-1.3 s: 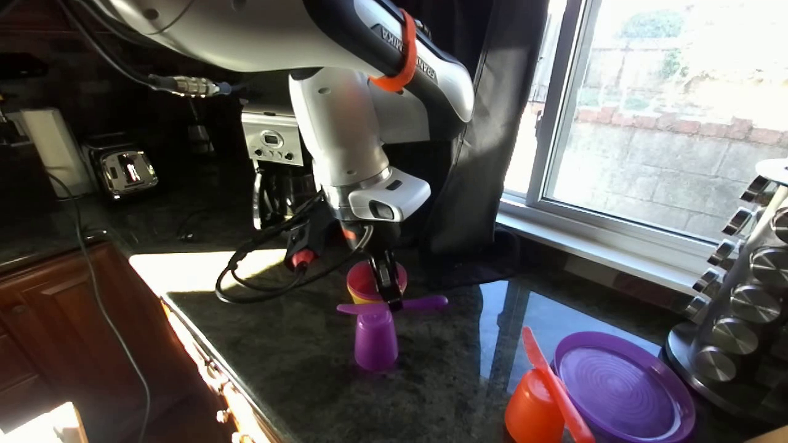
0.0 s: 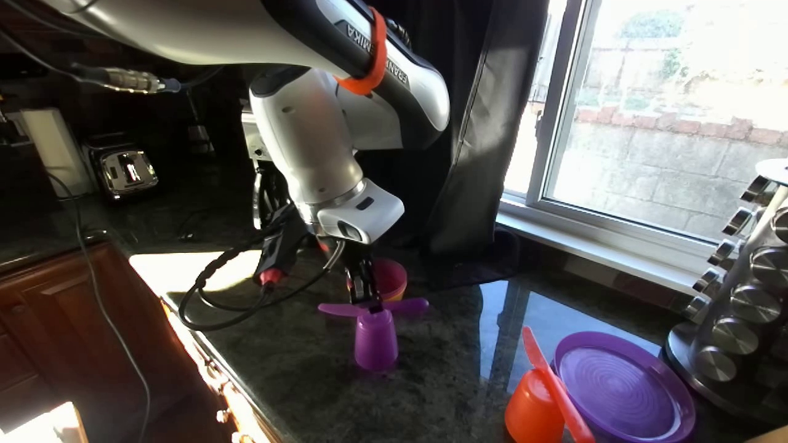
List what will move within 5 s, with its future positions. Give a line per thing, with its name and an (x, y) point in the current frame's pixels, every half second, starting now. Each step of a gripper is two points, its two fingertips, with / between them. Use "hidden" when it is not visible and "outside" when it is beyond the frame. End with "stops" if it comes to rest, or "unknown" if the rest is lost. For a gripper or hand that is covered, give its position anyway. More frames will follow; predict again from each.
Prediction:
purple plastic knife: (373, 309) (373, 311) (373, 312) (373, 314) (373, 314) (373, 314) (374, 314) (379, 317) (415, 350) (425, 373) (425, 373)
gripper: (379, 311)/(378, 305) (378, 312)/(378, 306) (379, 317)/(378, 310) (378, 316)/(377, 310) (379, 316)/(378, 310) (379, 317)/(378, 310) (379, 316)/(378, 310) (380, 319)/(379, 308) (380, 328)/(376, 294) (386, 325)/(381, 284) (413, 324)/(406, 282)

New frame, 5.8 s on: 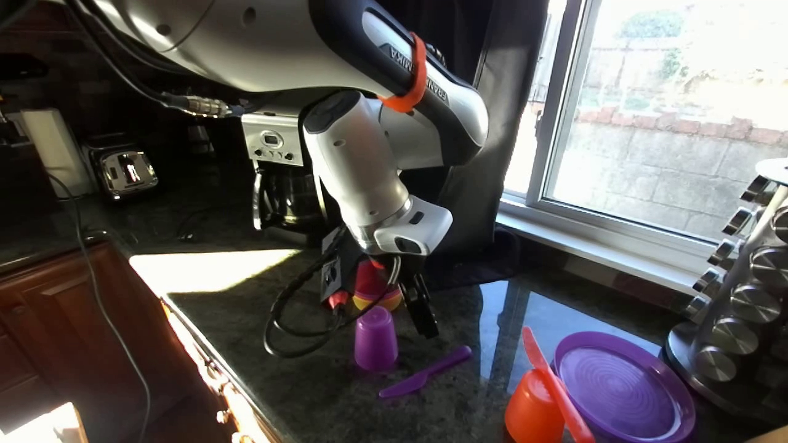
purple plastic knife: (425, 373) (425, 373) (425, 373) (425, 373) (427, 372) (428, 371) (428, 371) (427, 370) (424, 365) (423, 365) (420, 354)
gripper: (434, 334)/(420, 295) (450, 353)/(424, 315) (453, 373)/(427, 332) (448, 380)/(433, 353) (444, 374)/(440, 366) (447, 366)/(445, 362) (445, 368)/(439, 358) (446, 384)/(427, 351) (434, 370)/(426, 354) (430, 369)/(426, 362) (432, 361)/(428, 354)

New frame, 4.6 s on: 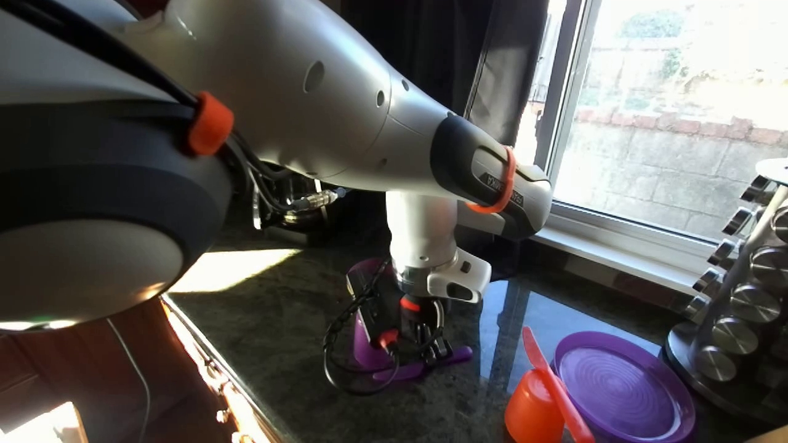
purple plastic knife: (422, 365) (419, 351) (407, 326) (387, 311) (377, 309) (371, 309) (367, 310) (368, 309) (369, 311) (370, 311) (375, 306)
gripper: (431, 369)/(427, 362) (431, 356)/(427, 349) (417, 328)/(413, 322) (396, 313)/(392, 307) (386, 308)/(382, 302) (381, 310)/(377, 304) (377, 311)/(373, 305) (377, 310)/(373, 304) (378, 313)/(375, 307) stops

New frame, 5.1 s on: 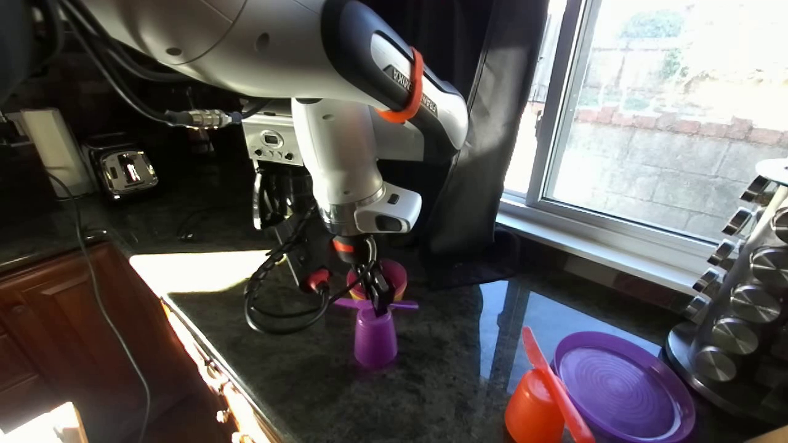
purple plastic knife: (376, 305) (399, 316) stops
gripper: (383, 315)/(375, 303) (385, 315)/(374, 301) (399, 308)/(385, 289) (416, 305)/(392, 271) (422, 314)/(397, 279) (434, 320)/(408, 286) (439, 311)/(417, 279) (435, 323)/(418, 291) (433, 340)/(417, 306) (432, 334)/(422, 313) (434, 327)/(419, 294)

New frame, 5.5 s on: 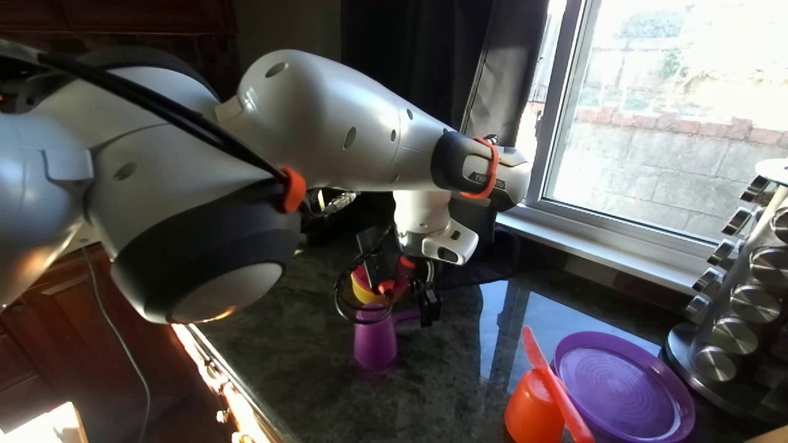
purple plastic knife: (400, 316) (402, 318) (403, 319) (410, 321) (411, 322) (411, 322) (411, 322) (412, 326) (413, 329) (416, 313) (416, 298)
gripper: (428, 326)/(418, 303) (424, 319)/(421, 311) (426, 319)/(422, 311) (437, 314)/(434, 306) (456, 301)/(453, 295) (445, 325)/(435, 302) (433, 337)/(420, 305) (427, 335)/(422, 322) (425, 332)/(423, 325) (426, 322)/(424, 315) (435, 295)/(433, 288)

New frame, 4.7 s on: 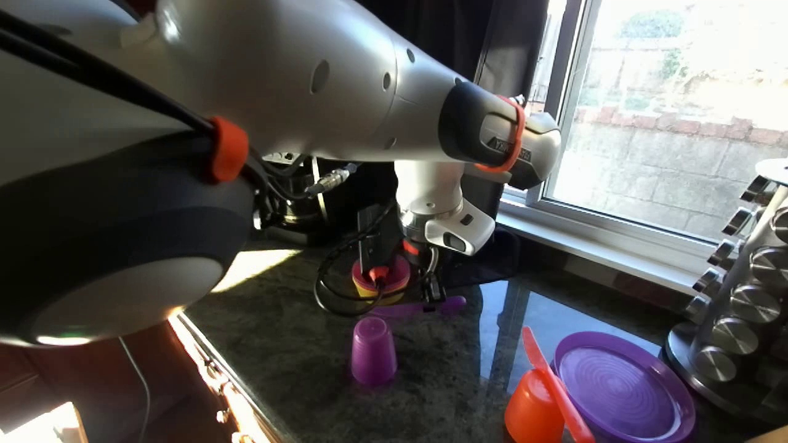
purple plastic knife: (417, 308) (414, 296) (397, 300) (387, 302) (377, 307) (370, 314) (372, 316) (373, 320) stops
gripper: (430, 312)/(428, 305) (431, 296)/(430, 289) (410, 305)/(409, 298) (399, 307)/(399, 299) (393, 311)/(392, 303) (381, 321)/(381, 313) (387, 320)/(387, 312) (388, 326)/(388, 318) (385, 327)/(385, 320) stops

